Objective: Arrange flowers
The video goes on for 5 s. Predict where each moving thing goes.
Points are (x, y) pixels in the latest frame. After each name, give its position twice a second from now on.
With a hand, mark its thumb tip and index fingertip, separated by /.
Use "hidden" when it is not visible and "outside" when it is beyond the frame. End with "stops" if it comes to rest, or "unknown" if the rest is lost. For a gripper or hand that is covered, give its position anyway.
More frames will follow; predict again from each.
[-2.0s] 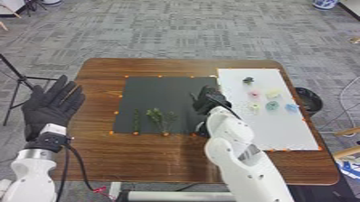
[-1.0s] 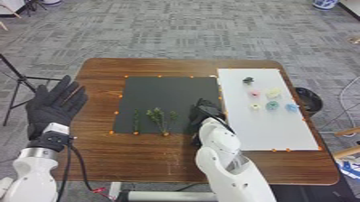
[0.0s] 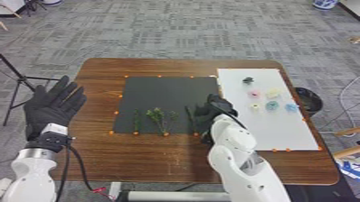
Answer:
white flower: (255, 107) (255, 107) (255, 107) hidden hidden (197, 100) (157, 103) (132, 120) (120, 120) (118, 116) (118, 112)
left hand: (40, 86)/(65, 77) (38, 84)/(63, 74) (35, 82)/(61, 71) (49, 72)/(73, 62) (41, 70)/(64, 60) (20, 81)/(46, 69) (8, 89)/(36, 78) (21, 88)/(47, 77) (22, 83)/(46, 72) (20, 77)/(43, 64) (20, 74)/(45, 60)
right hand: (199, 118)/(196, 111) (227, 110)/(226, 101) (255, 102)/(256, 92) (254, 111)/(253, 102) (254, 116)/(254, 107) (223, 109)/(220, 101) (161, 104)/(156, 99) (134, 118)/(128, 115) (123, 118)/(116, 115) (122, 116)/(115, 111) (123, 115)/(116, 109)

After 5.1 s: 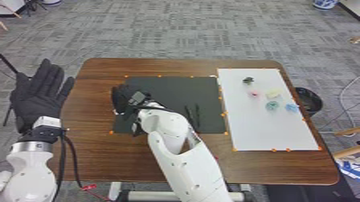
white flower: (118, 111) (121, 117) (123, 121) (124, 121) (124, 120) (123, 116) (125, 126) (126, 129) (126, 129) hidden hidden
left hand: (20, 74)/(46, 60) (20, 75)/(47, 61) (20, 76)/(45, 63) (22, 77)/(49, 64) (24, 78)/(52, 66) (26, 79)/(55, 67) (25, 79)/(55, 68) (27, 80)/(56, 69) (6, 91)/(44, 76) (1, 90)/(46, 75) (4, 84)/(49, 72)
right hand: (123, 116)/(116, 109) (124, 119)/(118, 113) (126, 123)/(120, 117) (128, 122)/(121, 115) (129, 121)/(122, 114) (129, 118)/(123, 111) (130, 119)/(124, 111) (131, 120)/(125, 109) (139, 107)/(134, 101) (125, 128)/(122, 119) (117, 143)/(116, 131)

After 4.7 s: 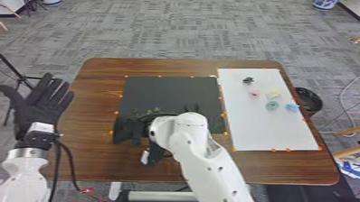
teal flower: (272, 105) (272, 105) (272, 105) (272, 105) (272, 105) (272, 105) (272, 105) (272, 105) (272, 105) (272, 106) (265, 102)
left hand: (1, 88)/(48, 74) (6, 81)/(49, 71) (17, 81)/(53, 72) (23, 82)/(55, 73) (26, 83)/(55, 74) (33, 82)/(58, 73) (45, 74)/(67, 66) (52, 62)/(75, 54) (52, 59)/(76, 51) (52, 60)/(76, 52) (47, 65)/(72, 57)
right hand: (117, 140)/(115, 130) (118, 145)/(116, 132) (118, 140)/(117, 129) (126, 123)/(126, 113) (139, 97)/(140, 89) (181, 77)/(184, 70) (258, 73)/(262, 64) (276, 94)/(278, 82) (273, 105)/(272, 94) (273, 112)/(270, 103) (267, 108)/(265, 99)

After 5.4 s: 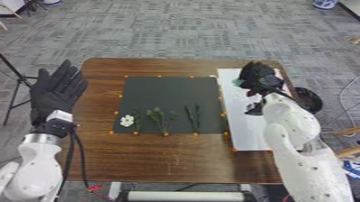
teal flower: (239, 82) (178, 81) (149, 97) (142, 95) (135, 97) (126, 103) (116, 112) stops
left hand: (43, 70)/(67, 61) (40, 76)/(66, 67) (36, 80)/(62, 71) (29, 76)/(55, 66) (28, 73)/(55, 63) (28, 70)/(57, 60) (24, 72)/(54, 62) (12, 80)/(46, 70) (16, 81)/(46, 72) (21, 79)/(51, 70) (34, 84)/(61, 79)
right hand: (241, 86)/(241, 77) (182, 83)/(178, 75) (153, 98)/(148, 90) (146, 97)/(141, 89) (140, 100)/(135, 91) (135, 104)/(130, 94) (136, 106)/(131, 94) (125, 113)/(117, 103) (116, 125)/(105, 115) (117, 124)/(112, 114) (118, 115)/(116, 102)

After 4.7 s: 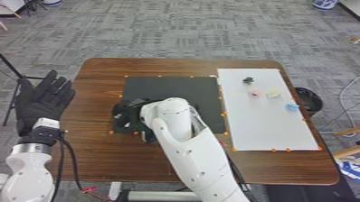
teal flower: (119, 113) (119, 113) (119, 113) (119, 113) (121, 113) (126, 113) (129, 113) (129, 113) (129, 113) hidden hidden
left hand: (24, 79)/(54, 71) (40, 87)/(65, 84) (56, 92)/(78, 92) (66, 91)/(89, 91) (68, 90)/(93, 90) (73, 91)/(98, 90) (53, 88)/(80, 85) (22, 85)/(49, 80) (24, 85)/(52, 78) (30, 83)/(58, 75) (35, 81)/(62, 73)
right hand: (117, 125)/(114, 113) (119, 109)/(117, 96) (126, 98)/(125, 83) (137, 97)/(137, 82) (143, 100)/(142, 86) (144, 102)/(142, 88) (142, 106)/(140, 95) (139, 109)/(137, 100) (126, 123)/(127, 114) stops

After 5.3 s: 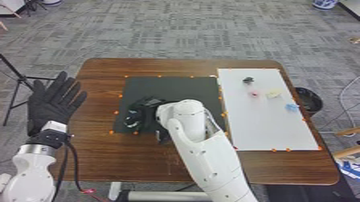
teal flower: (130, 114) (139, 100) (136, 104) (136, 104) (139, 102) (143, 100) stops
left hand: (38, 81)/(64, 72) (39, 81)/(66, 72) (40, 82)/(67, 74) (41, 82)/(68, 74) (42, 83)/(69, 75) (44, 83)/(71, 75) (45, 83)/(72, 76) (44, 85)/(71, 78) (35, 88)/(63, 79) (33, 85)/(59, 76) (34, 82)/(59, 71)
right hand: (128, 122)/(127, 111) (139, 107)/(137, 95) (141, 109)/(136, 97) (137, 113)/(131, 102) (136, 113)/(135, 103) (141, 109)/(141, 101) (141, 110)/(141, 101) (143, 111)/(143, 101) (180, 93)/(182, 81) (223, 86)/(226, 74) (255, 94)/(259, 81)

